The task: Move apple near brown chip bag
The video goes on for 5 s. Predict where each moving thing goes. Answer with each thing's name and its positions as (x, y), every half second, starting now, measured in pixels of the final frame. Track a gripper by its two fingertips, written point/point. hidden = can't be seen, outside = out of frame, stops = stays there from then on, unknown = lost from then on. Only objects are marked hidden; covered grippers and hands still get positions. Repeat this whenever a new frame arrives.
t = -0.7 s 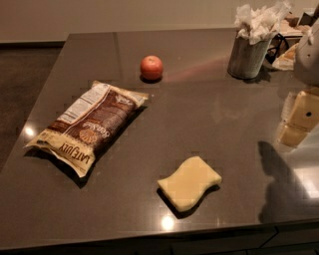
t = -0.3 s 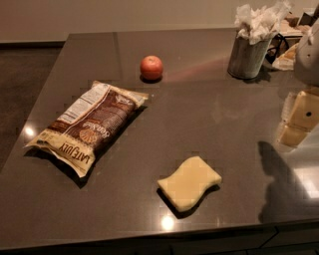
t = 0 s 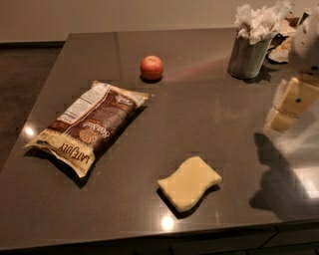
red apple: (152, 68) (152, 68) (152, 68) (152, 68) (152, 68) (152, 68) (152, 68) (152, 67) (152, 67) (154, 65) (159, 62)
robot gripper: (272, 131)/(270, 57) (229, 100)/(238, 39) (194, 86)/(208, 34) (162, 81)/(179, 35) (148, 79)/(163, 44) (143, 79)/(156, 52) (142, 78)/(155, 54) (144, 75)/(154, 58) (146, 71)/(153, 61) (149, 69)/(155, 58) (157, 67)/(161, 55)

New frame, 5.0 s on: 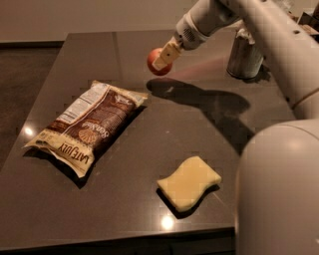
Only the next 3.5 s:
red apple: (159, 62) (158, 73) (155, 84) (151, 95) (147, 105) stops
robot gripper: (157, 67)/(161, 55) (158, 79)/(160, 65) (157, 90)/(157, 75) (154, 101)/(153, 85) (149, 111)/(148, 95) (148, 116)/(146, 99) (148, 118)/(147, 95) (148, 120)/(149, 88)

